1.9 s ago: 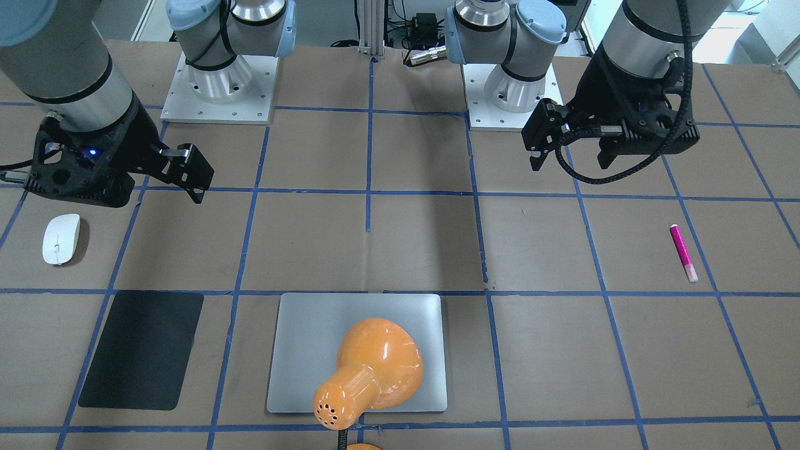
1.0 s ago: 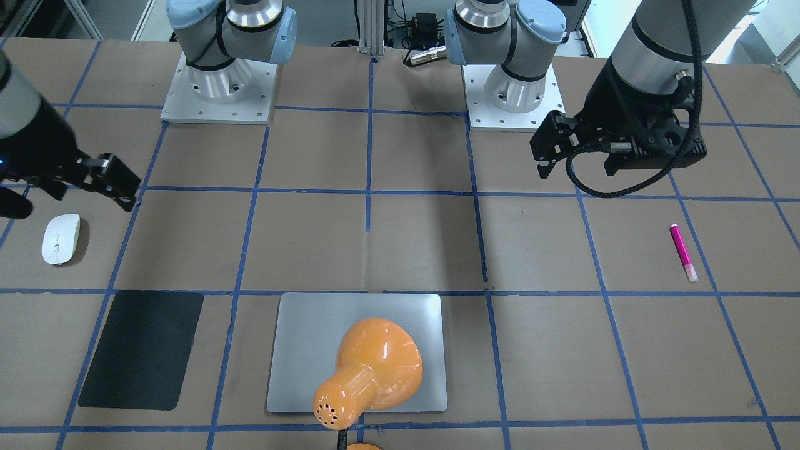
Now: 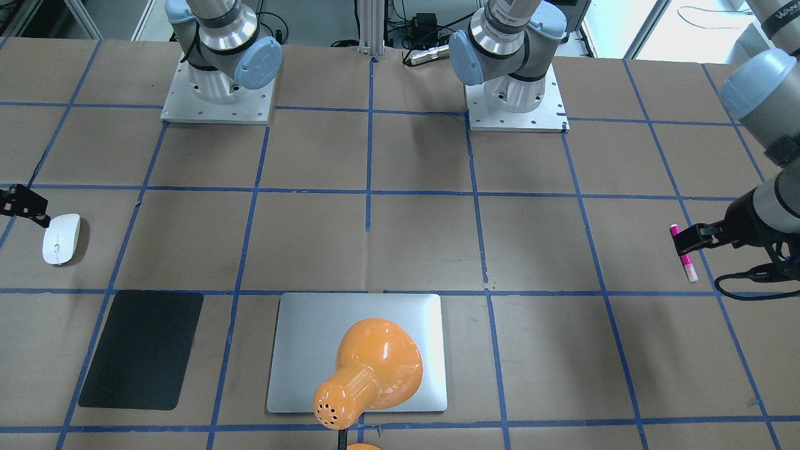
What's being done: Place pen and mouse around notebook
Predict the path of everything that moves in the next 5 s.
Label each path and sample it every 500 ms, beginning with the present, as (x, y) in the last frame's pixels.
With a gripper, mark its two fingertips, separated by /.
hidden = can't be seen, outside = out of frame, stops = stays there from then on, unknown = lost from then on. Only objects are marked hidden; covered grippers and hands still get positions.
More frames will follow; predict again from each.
white computer mouse: (61, 239) (61, 239) (61, 239) (61, 239) (72, 266) (85, 296) (121, 337) (130, 343) stops
pink pen: (684, 252) (684, 252) (684, 252) (684, 252) (684, 252) (684, 252) (681, 250) (648, 239) (585, 229) (513, 224) (447, 222)
robot's left gripper: (730, 244)/(679, 251) (737, 253)/(693, 254) (714, 257)/(675, 256) (701, 258)/(664, 257) (694, 252)/(669, 253) (686, 252)/(674, 252) (690, 251)/(680, 251) (654, 238)/(644, 241) (589, 225)/(580, 231) (493, 221)/(486, 229) (419, 209)/(415, 219)
robot's right gripper: (47, 225)/outside (76, 235)/(31, 245) (88, 240)/(45, 249) (81, 242)/(52, 248) (68, 252)/(36, 257) (111, 304)/(79, 305) (143, 345)/(111, 344) (149, 350)/(116, 348) (148, 343)/(97, 341) (159, 283)/(99, 281) (190, 212)/(126, 213)

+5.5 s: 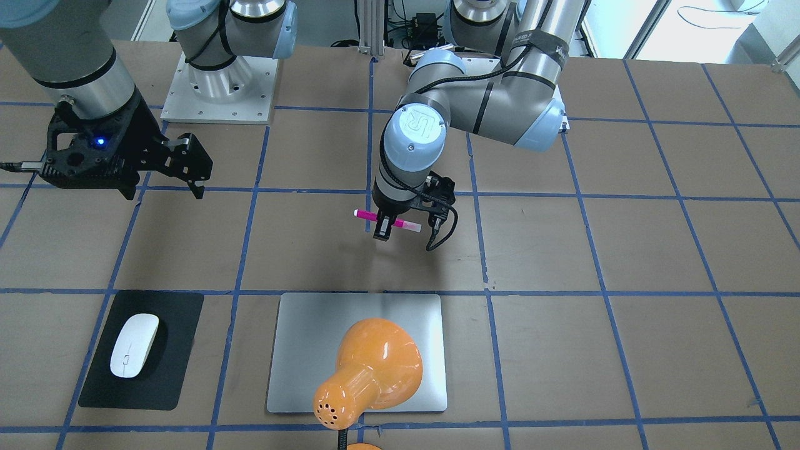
pink pen: (388, 220) (381, 231) (375, 241) (370, 249) stops
robot's left gripper: (386, 217)/(384, 228) (373, 239)/(371, 249) (369, 242)/(367, 253) (370, 236)/(366, 254) (403, 230)/(388, 262) (507, 211)/(475, 238) (569, 183)/(519, 199) (579, 171)/(521, 174) stops
robot's right gripper: (199, 194)/(137, 195) (197, 193)/(134, 194) (197, 193)/(134, 194) (193, 204)/(128, 205) (193, 204)/(129, 204) (197, 198)/(133, 198) (198, 191)/(136, 189) (197, 181)/(135, 177) (199, 184)/(137, 180) (196, 190)/(133, 186) (195, 190)/(132, 186)

